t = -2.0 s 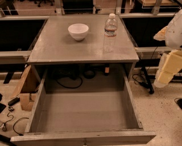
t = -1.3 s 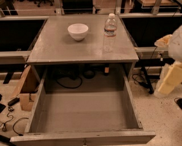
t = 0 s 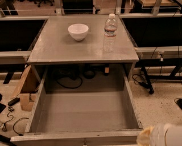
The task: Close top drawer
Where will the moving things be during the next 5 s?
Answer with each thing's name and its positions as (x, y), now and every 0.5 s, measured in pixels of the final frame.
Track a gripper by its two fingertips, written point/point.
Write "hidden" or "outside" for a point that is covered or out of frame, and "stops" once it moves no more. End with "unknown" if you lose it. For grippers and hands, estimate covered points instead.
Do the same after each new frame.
grey top drawer: (84, 107) (84, 107) (84, 107) (84, 106) (84, 104) (85, 101) (84, 98) (85, 95) (85, 92) (84, 91) (84, 88)
robot gripper with yellow fingers: (137, 139)/(138, 143) (136, 145)/(137, 145) (134, 145)/(135, 145) (127, 143)/(128, 145) (122, 141)/(122, 145) (119, 135)/(119, 140) (114, 127)/(115, 130) (115, 125)/(115, 128) (111, 117)/(111, 121) (110, 114)/(110, 117) (108, 109)/(107, 112)

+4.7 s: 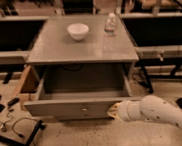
grey top drawer: (84, 90) (84, 87) (85, 86) (85, 85) (85, 85) (84, 84) (84, 82) (84, 81) (84, 80) (84, 79) (84, 78)
robot gripper with yellow fingers: (108, 111)/(108, 114) (107, 108)/(107, 110) (107, 106)/(106, 109) (106, 106)/(106, 109) (106, 106)/(105, 108) (105, 104)/(105, 107) (106, 104)/(106, 106) (106, 102)/(106, 105) (106, 99)/(106, 101) (105, 94)/(105, 96) (105, 93)/(106, 95)

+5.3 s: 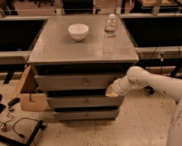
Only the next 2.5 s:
robot gripper with yellow fingers: (106, 93)/(106, 95) (105, 92)/(106, 98) (105, 88)/(109, 107) (107, 92)/(109, 108) (109, 95)/(109, 109) (110, 97)/(110, 110)

